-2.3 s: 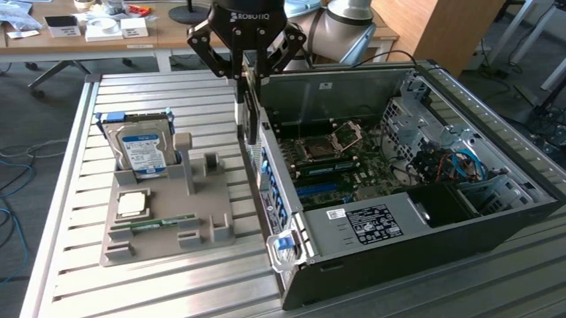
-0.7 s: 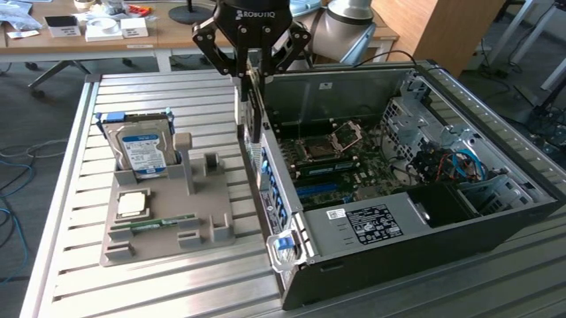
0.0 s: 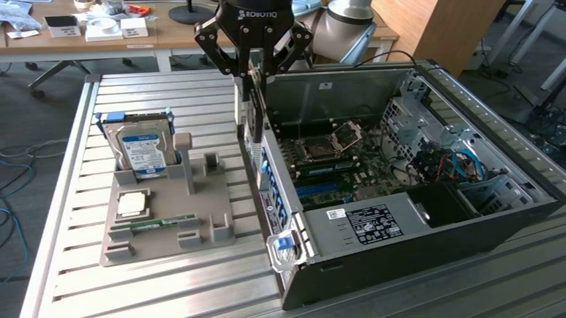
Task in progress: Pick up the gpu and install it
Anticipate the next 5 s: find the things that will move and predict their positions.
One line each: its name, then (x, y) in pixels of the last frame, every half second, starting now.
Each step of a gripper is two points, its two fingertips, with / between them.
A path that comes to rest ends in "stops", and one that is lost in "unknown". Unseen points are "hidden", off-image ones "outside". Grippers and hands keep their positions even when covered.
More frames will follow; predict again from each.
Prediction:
graphics card: (255, 103) (259, 103) (265, 102) (272, 101) (278, 100) (284, 100) (288, 99) (292, 98) (296, 98) stops
gripper: (258, 98)/(246, 98) (263, 97)/(250, 98) (270, 97)/(258, 97) (277, 96)/(265, 97) (283, 95)/(271, 96) (289, 95)/(278, 95) (294, 94)/(283, 95) (298, 94)/(287, 94) (302, 93)/(290, 94) stops

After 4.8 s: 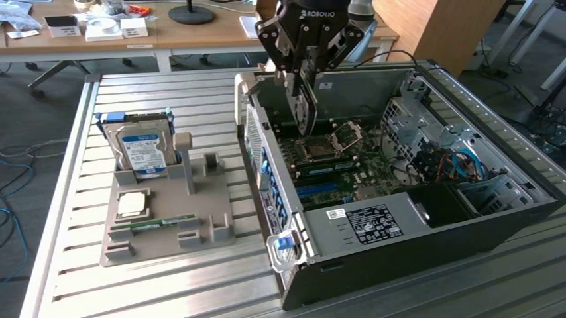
graphics card: (301, 97) (301, 97) (302, 97) (302, 97) (303, 97) (304, 96) (305, 96) (306, 96) (307, 96) (309, 95) (313, 95)

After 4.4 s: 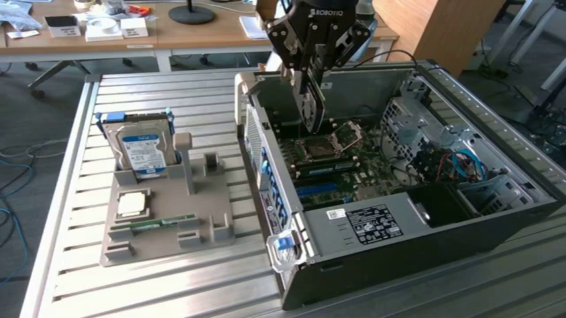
graphics card: (308, 95) (312, 95) (317, 94) (321, 94) (326, 93) (332, 92) (337, 91) (342, 91) stops
gripper: (311, 91)/(300, 91) (312, 91)/(300, 91) (315, 90)/(304, 91) (324, 90)/(313, 90) (331, 89)/(320, 90) (336, 89)/(326, 89) (340, 89)/(330, 89) (346, 88)/(336, 89) stops

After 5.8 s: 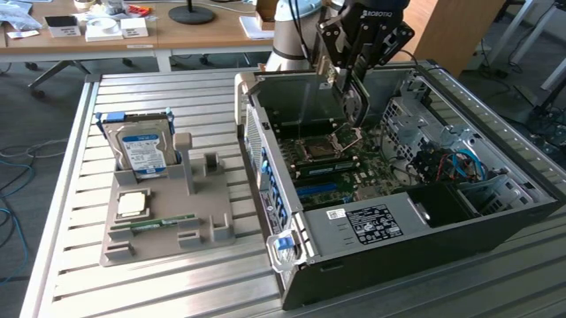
graphics card: (348, 90) (350, 90) (353, 90) (356, 89) (358, 89) (359, 88) (360, 88) (361, 88) (362, 88) stops
gripper: (353, 88)/(343, 88) (357, 87)/(346, 88) (359, 87)/(349, 88) (361, 87)/(351, 87) (362, 87)/(352, 87) (363, 86)/(354, 87) (365, 86)/(355, 86) stops

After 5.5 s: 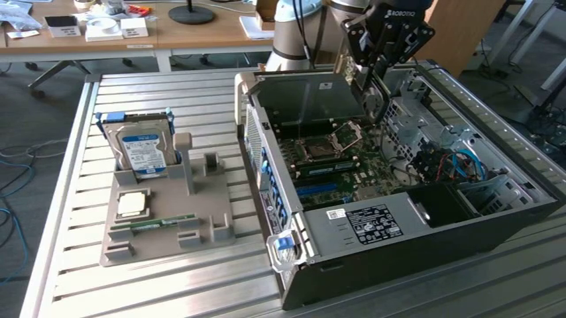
graphics card: (367, 87) (368, 87) (369, 87) (371, 86) (374, 86) (375, 86) (376, 86) (378, 85) (379, 85) (381, 85) (385, 85)
gripper: (372, 85)/(362, 86) (374, 85)/(365, 85) (374, 85)/(365, 85) (376, 85)/(367, 85) (378, 85)/(369, 85) (379, 85)/(369, 85) (379, 85)/(369, 85) (381, 85)/(371, 85) (384, 84)/(374, 85) (388, 84)/(378, 84) (391, 84)/(382, 84)

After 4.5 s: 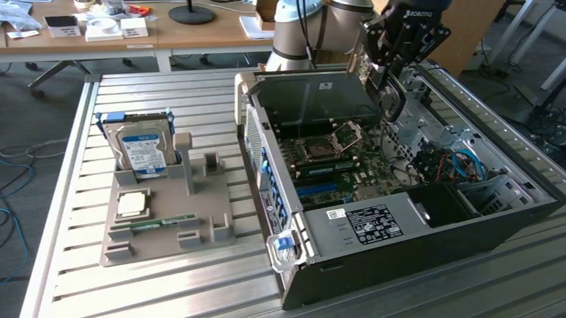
graphics card: (381, 85) (385, 85) (390, 84) (395, 83) (400, 82) (406, 82) (411, 81) (416, 80) (417, 81) stops
gripper: (388, 84)/(378, 84) (391, 84)/(382, 84) (396, 83)/(387, 84) (402, 83)/(393, 83) (407, 83)/(398, 83) (413, 82)/(404, 82) (418, 82)/(410, 82) (424, 81)/(415, 82) (427, 81)/(419, 81) (427, 81)/(419, 82) (425, 85)/(417, 86)

